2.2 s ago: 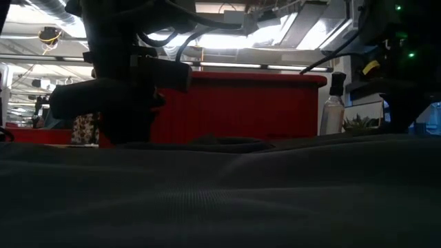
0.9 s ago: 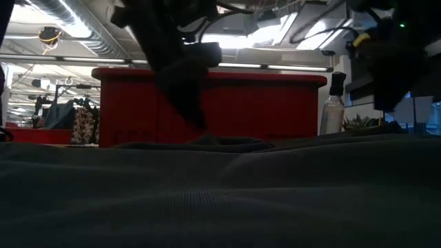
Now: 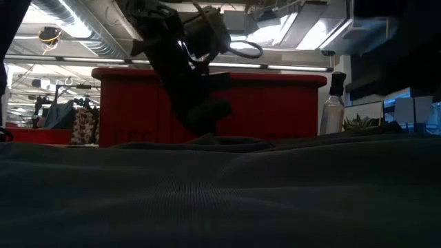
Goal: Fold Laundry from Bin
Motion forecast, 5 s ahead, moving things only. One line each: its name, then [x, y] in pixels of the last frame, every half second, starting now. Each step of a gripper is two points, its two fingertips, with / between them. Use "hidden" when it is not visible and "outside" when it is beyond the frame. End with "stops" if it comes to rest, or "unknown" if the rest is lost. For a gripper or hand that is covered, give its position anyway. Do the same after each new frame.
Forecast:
dark grey garment: [224, 192] [224, 192] [223, 172] [221, 151] [220, 134] [220, 134] [220, 134] [220, 134] [220, 145] [220, 157] [220, 167]
left gripper: [205, 147]/[213, 145] [200, 155]/[206, 154] outside outside outside outside outside outside outside outside [139, 123]/[161, 119]
right gripper: [365, 90]/[383, 94] outside outside outside outside outside outside outside outside outside [387, 116]/[402, 116]

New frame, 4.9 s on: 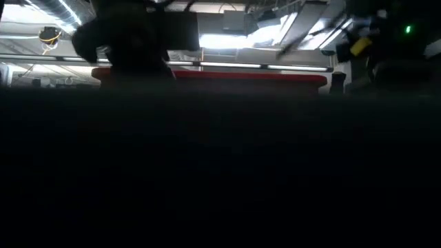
left gripper: [145, 131]/[164, 128] [119, 85]/[137, 82] [73, 40]/[82, 37] [37, 14]/[45, 12] outside outside outside outside outside outside outside
right gripper: [387, 130]/[404, 131] [398, 46]/[411, 47] outside outside outside outside outside outside outside outside outside

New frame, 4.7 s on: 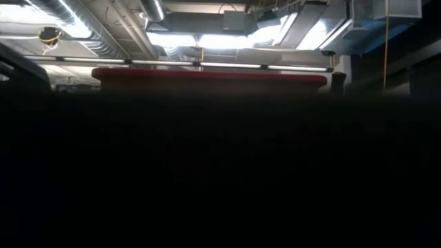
dark grey garment: [220, 169] [220, 179] [220, 133] [220, 117] [244, 114] [273, 112] [299, 114] [310, 128] [310, 132] [306, 140] [300, 152]
left gripper: outside outside outside outside outside outside [185, 55]/[191, 53] [203, 77]/[208, 75] [206, 85]/[211, 83] [205, 88]/[213, 86] [207, 87]/[215, 85]
right gripper: outside outside outside outside outside outside outside [426, 69]/[431, 71] [420, 75]/[426, 77] [416, 81]/[423, 84] [414, 80]/[422, 84]

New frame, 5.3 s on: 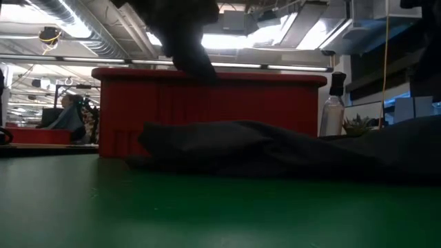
dark grey garment: [300, 152] [300, 152] [300, 155] [297, 160] [280, 165] [263, 168] [259, 169] [259, 169] [260, 174] [258, 176] [255, 178]
left gripper: [211, 84]/[218, 82] [177, 107]/[183, 105] [156, 140]/[163, 138] [131, 166]/[138, 165] [87, 167]/[96, 166] [45, 150]/[60, 149] [105, 102]/[112, 101] [157, 70]/[198, 67] [174, 156]/[186, 152] [139, 165]/[155, 162] [104, 173]/[123, 172]
right gripper: [414, 81]/[422, 84] [420, 114]/[429, 116] outside outside outside outside outside outside outside outside outside

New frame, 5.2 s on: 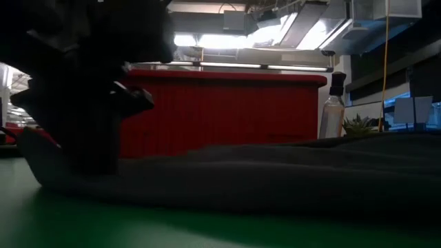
dark grey garment: [254, 179] [265, 178] [274, 174] [274, 174] [250, 174] [220, 175] [212, 176] [211, 177] [206, 177] [184, 175] [154, 174]
left gripper: [90, 177]/[111, 176] [41, 165]/[63, 162] [30, 163]/[48, 161] [30, 162]/[52, 159] outside outside outside [165, 104]/[172, 103] [153, 126]/[161, 125] [135, 153]/[144, 151] [114, 165]/[125, 163]
right gripper: outside outside outside outside outside [339, 158]/[353, 161] [330, 126]/[341, 130] [318, 87]/[326, 90] [338, 105]/[360, 107] [347, 152]/[370, 155] [326, 170]/[343, 172]

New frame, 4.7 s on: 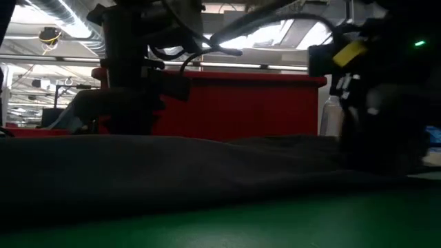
dark grey garment: [176, 174] [141, 174] [177, 184] [219, 193] stops
left gripper: [127, 163]/[138, 162] [107, 166]/[119, 164] [97, 168]/[113, 166] [92, 165]/[111, 162] [92, 134]/[108, 131] [34, 97]/[45, 92] [20, 73]/[32, 68] [5, 49]/[16, 46] [0, 52]/[6, 47] [0, 61]/[1, 54] outside
right gripper: [351, 171]/[374, 174] [313, 170]/[327, 172] [280, 164]/[291, 165] [253, 149]/[261, 152] [251, 106]/[262, 113] [299, 50]/[352, 40] outside outside outside outside outside

